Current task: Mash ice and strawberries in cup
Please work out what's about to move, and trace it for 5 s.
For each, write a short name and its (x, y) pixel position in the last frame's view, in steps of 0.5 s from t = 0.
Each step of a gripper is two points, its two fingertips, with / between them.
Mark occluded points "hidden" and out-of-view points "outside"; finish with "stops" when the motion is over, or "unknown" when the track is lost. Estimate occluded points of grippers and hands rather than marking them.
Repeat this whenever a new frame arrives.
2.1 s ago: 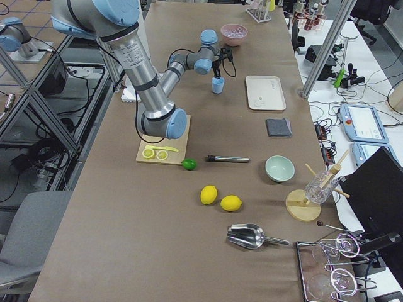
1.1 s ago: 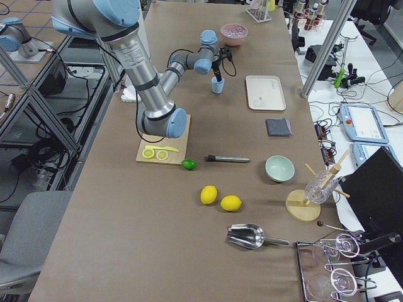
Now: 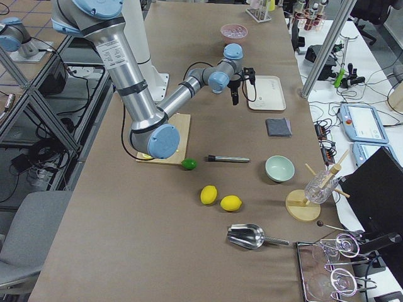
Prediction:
robot's right gripper: (233, 92)/(235, 105) (241, 112)/(242, 124) (242, 129)/(243, 142) (243, 137)/(244, 152) (244, 144)/(244, 159) (242, 146)/(243, 160) (240, 147)/(241, 161) (238, 153)/(239, 167) (238, 155)/(239, 168) stops

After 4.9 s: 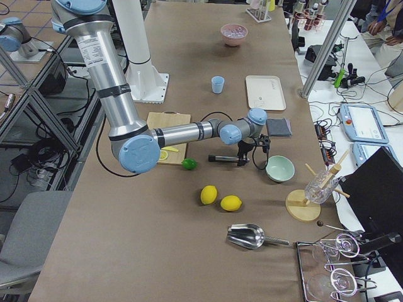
steel muddler with black tip: (229, 159) (229, 158) (233, 155) (242, 142) (253, 119) (264, 96) (264, 76) (257, 66) (248, 62) (239, 58) (235, 58)
robot's right gripper: (239, 156)/(239, 166) (239, 157)/(239, 165) (242, 155)/(242, 160) (257, 148)/(258, 152) (274, 125)/(274, 129) (279, 91)/(280, 95) (276, 65)/(277, 70) (263, 55)/(264, 59) (253, 48)/(254, 52) (243, 47)/(244, 51) (236, 49)/(236, 52)

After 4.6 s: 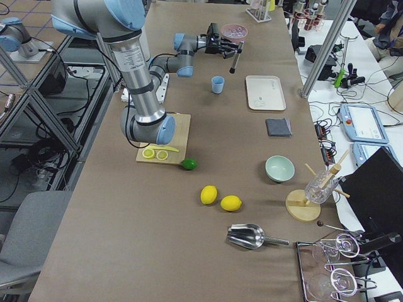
steel muddler with black tip: (237, 57) (234, 58) (232, 60) (229, 61) (225, 63) (223, 65) (221, 68) (221, 67) (223, 63) (224, 60) (223, 64)
robot's right gripper: (241, 48)/(242, 52) (235, 49)/(236, 53) (234, 50)/(234, 53) (233, 52)/(234, 55) (229, 55)/(230, 58) (225, 59)/(226, 62) (224, 60)/(224, 63) (224, 61)/(225, 64) (226, 56)/(227, 59) (228, 51)/(229, 54) (228, 56)/(229, 59)

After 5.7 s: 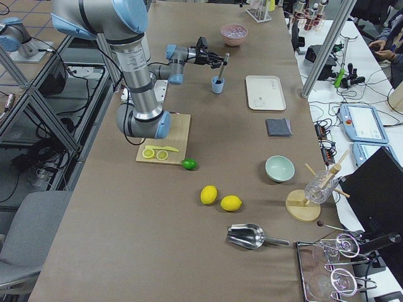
steel muddler with black tip: (222, 69) (221, 67) (227, 66) (236, 68) (239, 89) (242, 111) (244, 132) (237, 139) (231, 147) (228, 151) (229, 153)
robot's left gripper: (245, 3)/(241, 9) (245, 3)/(241, 9) (245, 3)/(241, 8) (246, 2)/(241, 8) (250, 1)/(245, 7) outside/(246, 5) stops
robot's right gripper: (226, 61)/(227, 64) (225, 61)/(227, 64) (227, 52)/(229, 55) (241, 58)/(243, 61) (255, 84)/(257, 88) (259, 116)/(260, 120) (255, 129)/(255, 134) (244, 138)/(244, 142) (239, 146)/(239, 150) (239, 150)/(240, 154) (239, 152)/(240, 156)

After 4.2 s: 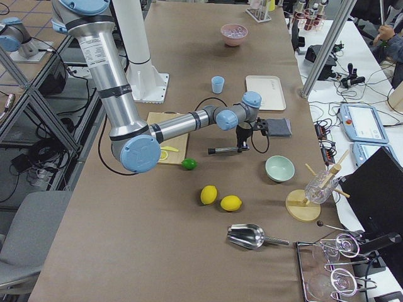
robot's right gripper: (239, 148)/(239, 152) (239, 151)/(240, 155) (240, 149)/(241, 157) (249, 141)/(251, 156) (262, 140)/(264, 156) (254, 155)/(257, 172) (245, 173)/(249, 191) (246, 175)/(249, 193) (248, 173)/(252, 191) (248, 172)/(252, 190) (247, 168)/(250, 187)

